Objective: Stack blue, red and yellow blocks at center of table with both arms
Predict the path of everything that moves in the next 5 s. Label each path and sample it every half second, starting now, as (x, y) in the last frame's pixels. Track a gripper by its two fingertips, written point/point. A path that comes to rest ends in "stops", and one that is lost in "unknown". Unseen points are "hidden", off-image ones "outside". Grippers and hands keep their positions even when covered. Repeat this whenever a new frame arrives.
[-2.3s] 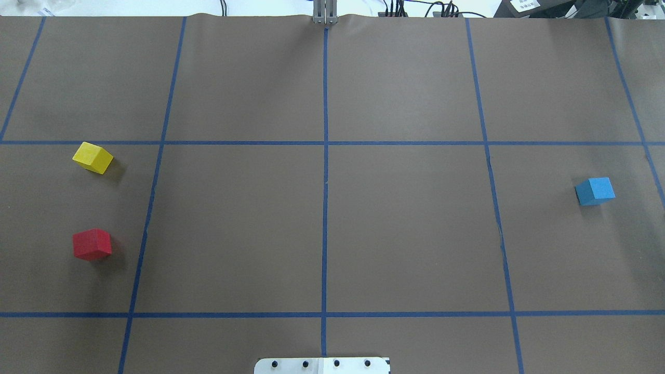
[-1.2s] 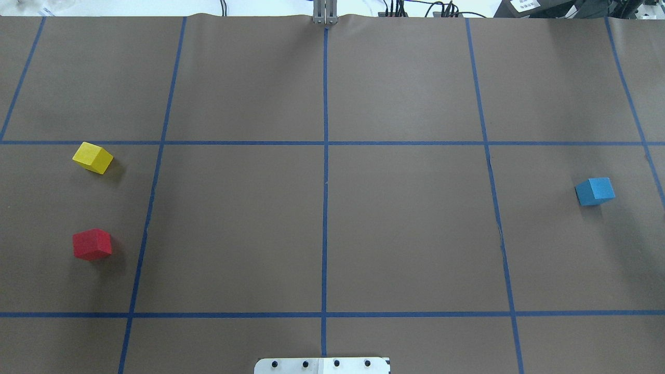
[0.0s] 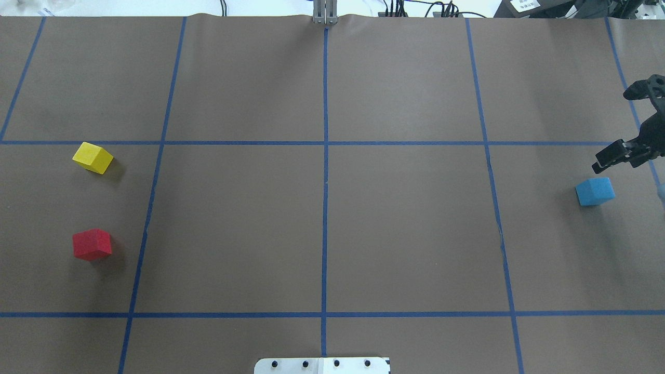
blue block: (594, 191) (594, 191) (594, 191) (594, 191) (593, 183) (576, 166) (507, 145) (446, 158) (385, 170) (337, 180) (330, 181)
robot's right gripper: (596, 169)/(631, 163) (592, 180)/(627, 175) (586, 186)/(620, 181) (581, 193)/(615, 187) (583, 191)/(604, 187) (577, 158)/(597, 155) (484, 142)/(507, 140) (376, 164)/(399, 165) (332, 176)/(354, 177) (326, 177)/(348, 178) (318, 177)/(339, 178)

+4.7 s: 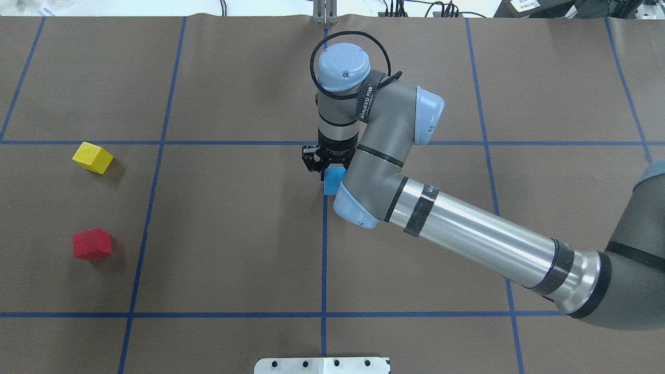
blue block: (336, 181) (328, 181) (323, 182) stops
red block: (93, 244) (93, 244) (93, 244) (93, 244) (93, 244) (93, 244) (93, 244) (93, 244) (94, 245) (108, 244) (184, 210)
robot's left gripper: outside outside outside outside outside/(33, 166) (34, 220)/(79, 209) (58, 238)/(101, 228) (70, 237)/(112, 227) (77, 237)/(110, 230) (90, 239)/(115, 235) (168, 202)/(193, 200)
robot's right gripper: (325, 178)/(346, 178) (317, 178)/(338, 178) (297, 167)/(335, 169) (338, 128)/(380, 133) (438, 111)/(480, 109) (484, 114)/(525, 109) (487, 115)/(528, 110) (488, 115)/(528, 110) (487, 115)/(528, 111) (487, 114)/(528, 111) (498, 113)/(539, 110)

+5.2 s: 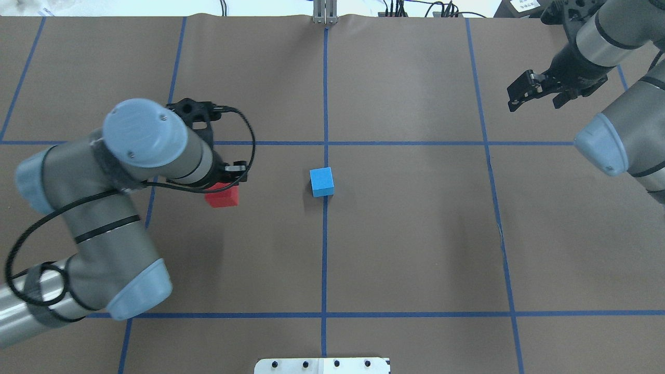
red block: (221, 192) (306, 158) (315, 160) (319, 165) (322, 169) stops
robot's left gripper: (210, 182)/(235, 181) (297, 146)/(321, 145) (309, 148)/(333, 147) (310, 157)/(334, 156) (309, 159)/(332, 159) (308, 161)/(331, 160) (304, 166)/(343, 163) (259, 125)/(303, 127) (99, 103)/(141, 119) (51, 128)/(87, 145) (60, 138)/(95, 149)
robot's right gripper: (512, 108)/(554, 105) (594, 98)/(636, 91) outside outside outside outside outside outside outside stops

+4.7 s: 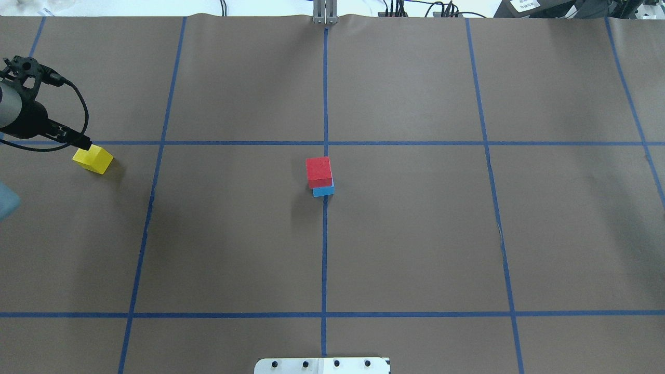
yellow block: (93, 158) (93, 158) (93, 158) (95, 158) (101, 158) (126, 133) (208, 125) (278, 132) (308, 147) (316, 159) (317, 161)
robot's left gripper: (53, 131)/(89, 145) (65, 141)/(100, 152) (76, 153)/(111, 163) (81, 153)/(114, 162) (94, 157)/(113, 163) (125, 124)/(149, 127) (206, 123)/(233, 122) (283, 137)/(308, 133) (300, 152)/(324, 148) (306, 164)/(331, 160) (308, 166)/(332, 162)

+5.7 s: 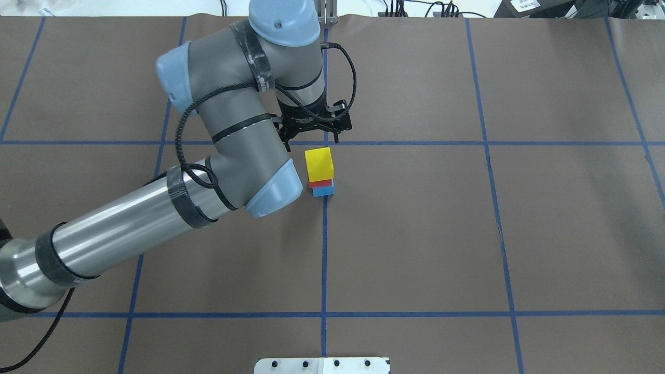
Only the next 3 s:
robot's left gripper: (290, 148)/(334, 141) (166, 125)/(215, 128) outside/(10, 123) outside outside stops

